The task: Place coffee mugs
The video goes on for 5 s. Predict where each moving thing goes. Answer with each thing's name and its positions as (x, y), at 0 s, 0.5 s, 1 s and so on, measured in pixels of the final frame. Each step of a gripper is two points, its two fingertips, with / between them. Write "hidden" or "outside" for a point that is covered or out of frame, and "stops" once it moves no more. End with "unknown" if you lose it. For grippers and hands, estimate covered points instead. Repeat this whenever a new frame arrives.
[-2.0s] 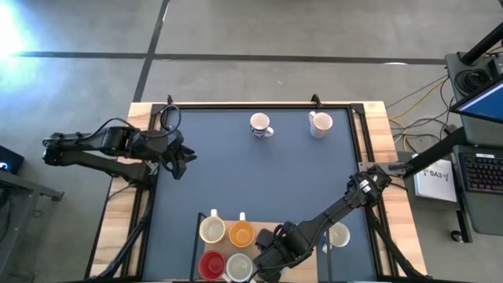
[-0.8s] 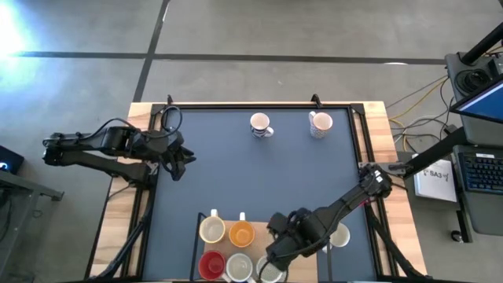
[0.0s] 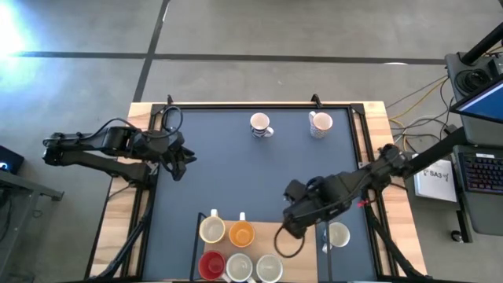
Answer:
white mug with blue pattern: (337, 235) (337, 235) (337, 235) (337, 235) (336, 237) (334, 240) (334, 240) (336, 240) (336, 211) (323, 195) (305, 205)
robot's left gripper: (194, 155)/(196, 158) (195, 153)/(197, 157) (199, 153)/(202, 156) (203, 156)/(206, 159) stops
robot's right gripper: (296, 214)/(298, 211) (336, 216)/(338, 214) (348, 225)/(351, 221) (343, 230)/(346, 224) (344, 232)/(346, 227) (343, 236)/(345, 231) (338, 239)/(340, 233) (340, 236)/(340, 236) (348, 212)/(348, 212) (332, 185)/(332, 185) (312, 195)/(312, 195)

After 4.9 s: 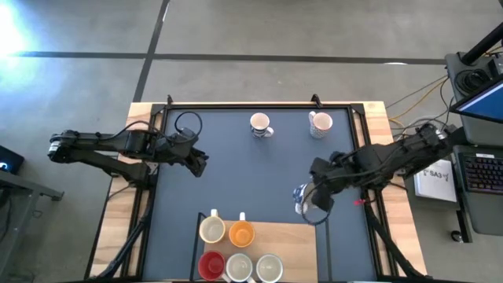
white mug with blue pattern: (306, 197) (301, 237) (302, 258) (301, 267) stops
robot's left gripper: (206, 154)/(208, 157) (206, 159)/(208, 162) (206, 162)/(208, 165) stops
robot's right gripper: (314, 188)/(315, 188) (306, 224)/(306, 224) (302, 254)/(302, 254) (305, 263)/(305, 263) (300, 262)/(300, 262) (300, 263)/(300, 263) (300, 261)/(300, 261) (299, 263)/(299, 263) (299, 264)/(300, 262) (299, 268)/(299, 263) (288, 230)/(289, 226)

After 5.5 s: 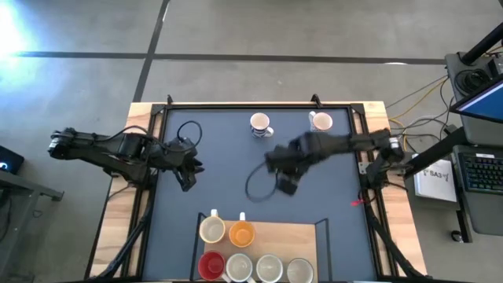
pink patterned mug: (320, 125) hidden (320, 125) (320, 125) (320, 125) (320, 125) (313, 134) (307, 143) (301, 157) (298, 177) (294, 194)
robot's left gripper: (202, 166)/(204, 170) (204, 156)/(205, 160) (205, 150)/(207, 153) (196, 139)/(199, 142) (192, 138)/(195, 141) (191, 138)/(194, 142) (191, 138)/(194, 142) (190, 139)/(193, 142) (190, 141)/(192, 145) stops
robot's right gripper: (287, 174)/(289, 171) (308, 136)/(311, 132) (310, 120)/(316, 117) (312, 122)/(317, 119) (308, 117)/(314, 115) (307, 121)/(311, 119) (312, 124)/(312, 124) (303, 136)/(303, 136) (291, 168)/(291, 168) (287, 188)/(287, 188) (288, 204)/(288, 204)

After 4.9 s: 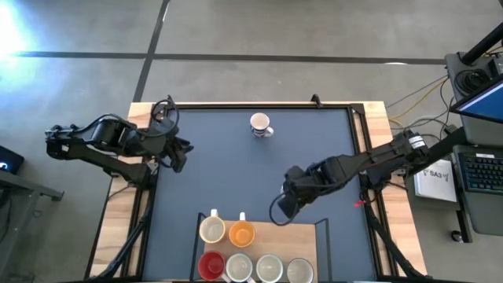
pink patterned mug: (295, 193) (290, 199) (284, 209) (278, 220) (275, 227) (273, 231) stops
robot's left gripper: (190, 144)/(193, 147) (186, 145)/(187, 148) (175, 141)/(176, 145) stops
robot's right gripper: (289, 202)/(289, 202) (281, 207)/(281, 207) (272, 215)/(272, 215) (267, 230)/(267, 230) (267, 235)/(267, 235) (266, 237)/(266, 237) (263, 235)/(263, 235) (262, 237)/(262, 237) (263, 239)/(263, 238) (262, 241)/(265, 238) (260, 242)/(263, 239)

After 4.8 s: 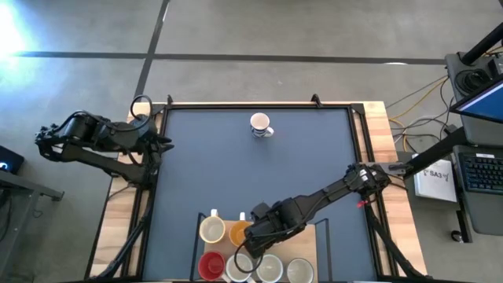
robot's left gripper: (172, 142)/(174, 146) (172, 142)/(173, 146) (172, 142)/(174, 146) (172, 142)/(174, 146) (172, 142)/(174, 146) (172, 142)/(174, 146) (175, 142)/(176, 146) (182, 134)/(185, 138) (181, 124)/(185, 127) stops
robot's right gripper: (261, 242)/(265, 239) (274, 230)/(278, 227) (271, 220)/(273, 218) (278, 222)/(280, 220) (278, 223)/(280, 221) (276, 218)/(278, 216) (261, 179)/(264, 176) (264, 151)/(266, 144) (261, 129)/(262, 123) (260, 131)/(260, 125) (258, 133)/(258, 127)

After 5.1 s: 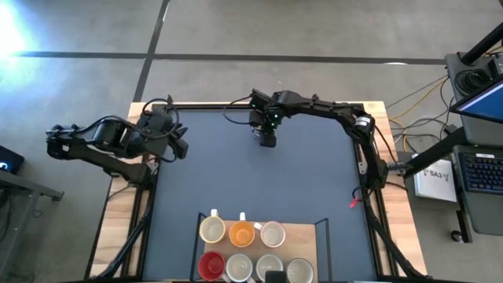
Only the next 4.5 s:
white mug with dark stripes: (261, 125) (262, 125) (268, 127) (281, 138) hidden hidden hidden (302, 226) (302, 229) (301, 232)
robot's right gripper: (259, 132)/(259, 126) (259, 130)/(259, 127) (265, 131)/(265, 131) (276, 143)/(276, 143) (289, 178)/(289, 178) (297, 208)/(297, 208) (302, 226)/(302, 226) (300, 238)/(300, 238) (299, 248)/(299, 248) (298, 252)/(298, 252)

